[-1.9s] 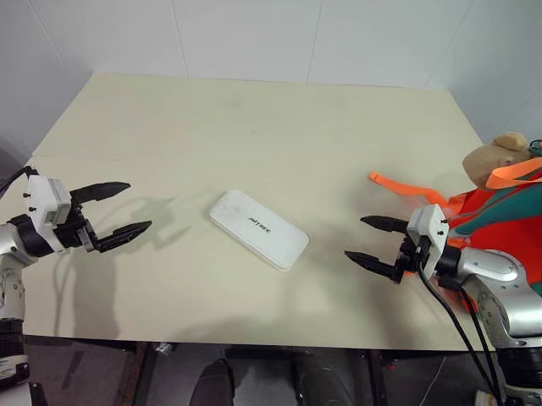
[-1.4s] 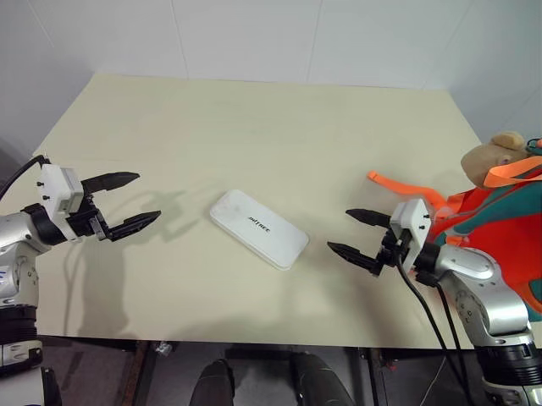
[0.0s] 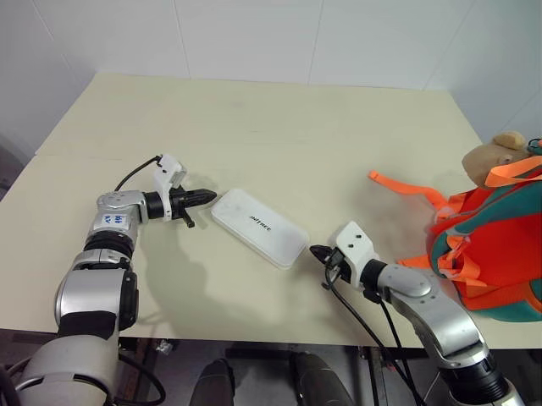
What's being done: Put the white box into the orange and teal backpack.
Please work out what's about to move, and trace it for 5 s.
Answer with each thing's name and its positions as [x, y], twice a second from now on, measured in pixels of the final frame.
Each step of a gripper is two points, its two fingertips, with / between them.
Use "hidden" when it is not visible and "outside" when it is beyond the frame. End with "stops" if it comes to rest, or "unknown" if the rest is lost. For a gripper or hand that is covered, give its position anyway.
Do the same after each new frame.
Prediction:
white box: [259, 229] [259, 229] [263, 239] [257, 251] [252, 252] [253, 252] [255, 256] [259, 259] stops
tan plush keychain: [496, 161] [496, 161] [496, 161] [496, 161] [493, 159] [489, 158] [481, 155] [489, 156] stops
left gripper: [217, 194]/[216, 196] [220, 199]/[218, 201] [218, 219]/[216, 222] [213, 246]/[211, 250] [209, 250]/[207, 254] [208, 250]/[206, 255] [193, 242]/[196, 264] [177, 196]/[192, 223] [174, 184]/[194, 208] [174, 250]/[190, 256] [201, 253]/[195, 257]
right gripper: [311, 247]/[309, 250] [305, 248]/[304, 250] [316, 246]/[315, 250] [312, 252]/[311, 256] [309, 253]/[307, 256] [310, 252]/[308, 255] [311, 250]/[309, 253] [324, 236]/[320, 243] [341, 219]/[326, 251] [339, 220]/[322, 251] [327, 225]/[315, 258]

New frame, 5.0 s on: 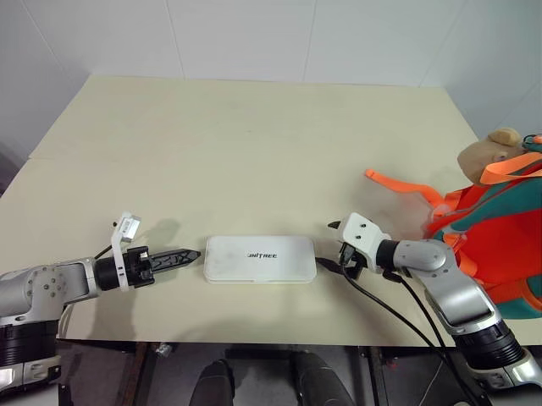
white box: [259, 259] [259, 259] [255, 256] [256, 249] [255, 233] [261, 211] [270, 207] [269, 207] [268, 206] [264, 206] [241, 201]
orange and teal backpack: [503, 239] [503, 239] [503, 239] [503, 239] [503, 239] [503, 239] [503, 239] [505, 233] [506, 230] [501, 227] [472, 213]
tan plush keychain: [489, 156] [489, 156] [489, 156] [489, 156] [489, 156] [489, 156] [495, 159] [501, 154] [505, 151] [498, 150] [449, 146]
left gripper: [201, 253]/[195, 257] [218, 252]/[210, 257] [223, 249]/[216, 254] [227, 238]/[222, 243] [225, 223]/[220, 229] [229, 206]/[224, 212] [237, 202]/[232, 209] [237, 201]/[232, 208] [236, 200]/[231, 207] [232, 200]/[227, 206] [211, 194]/[207, 201]
right gripper: [327, 225]/[315, 258] [324, 224]/[313, 258] [321, 225]/[311, 259] [322, 223]/[311, 257] [326, 212]/[310, 244] [377, 184]/[337, 206] [495, 217]/[437, 209] [486, 210]/[452, 198] [477, 201]/[463, 191] [464, 184]/[453, 185] [421, 177]/[411, 171]

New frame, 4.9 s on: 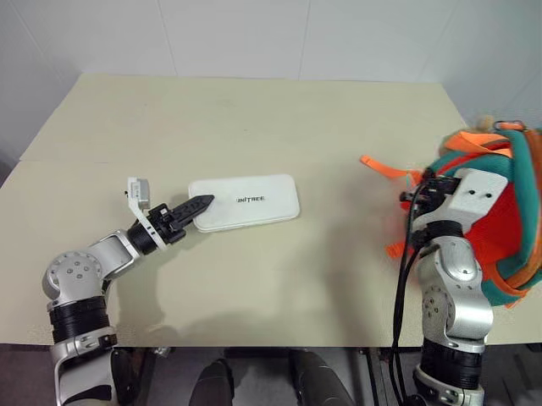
white box: [244, 203] [229, 193] [213, 186] [201, 176] [198, 171] [198, 158] [216, 165] [261, 186] [309, 197] hidden hidden
orange and teal backpack: [484, 217] [421, 200] [378, 213] [364, 219] [362, 220] [360, 223] [358, 220] [356, 219] [354, 216] [352, 212] [348, 207]
tan plush keychain: [471, 144] [363, 153] [294, 198] [287, 216] [294, 220] [292, 224] [289, 222] [286, 222] [283, 218] [280, 211] [276, 206]
left gripper: [214, 196]/[210, 203] [200, 186]/[196, 193] [183, 179]/[180, 186] [167, 170]/[164, 175] [156, 166]/[152, 167] [150, 157]/[144, 151] [171, 165]/[165, 147] [225, 183]/[221, 157] [275, 193]/[276, 167] [299, 198]/[301, 174] [299, 200]/[304, 165]
right gripper: [436, 175]/[428, 168] [361, 185]/[344, 183] [325, 234]/[311, 243] [331, 255]/[322, 267] [336, 259]/[328, 271] [333, 262]/[326, 274] [331, 256]/[323, 268] [328, 253]/[321, 264] [324, 249]/[316, 260] [322, 244]/[314, 255] [319, 240]/[311, 250]

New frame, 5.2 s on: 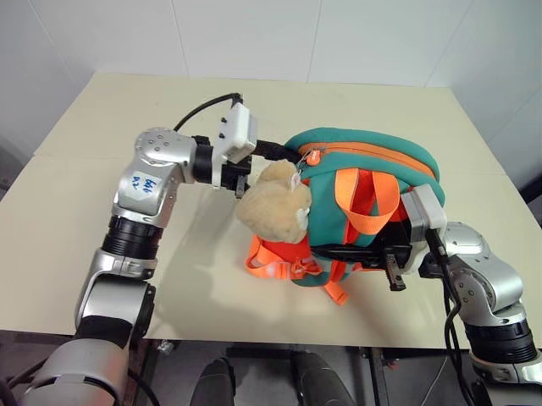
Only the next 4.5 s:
tan plush keychain: [274, 204] [273, 207] [278, 203] [284, 197] [255, 195] [227, 193] [214, 204] [221, 217] [228, 229] [234, 232]
left gripper: [295, 200]/[302, 158] [239, 177]/[236, 122] [279, 215]/[272, 160] [296, 216]/[289, 180] [263, 208]/[256, 178] [230, 200]/[224, 176] [213, 206]/[207, 182] [212, 211]/[207, 180] [211, 215]/[206, 177] [205, 214]/[199, 173]
right gripper: [318, 239]/[310, 249] [316, 241]/[308, 251] [319, 238]/[312, 248] [320, 233]/[313, 242] [325, 234]/[317, 243] [330, 235]/[322, 243] [336, 233]/[327, 248] [347, 229]/[335, 259] [358, 225]/[342, 270] [373, 221]/[358, 269]

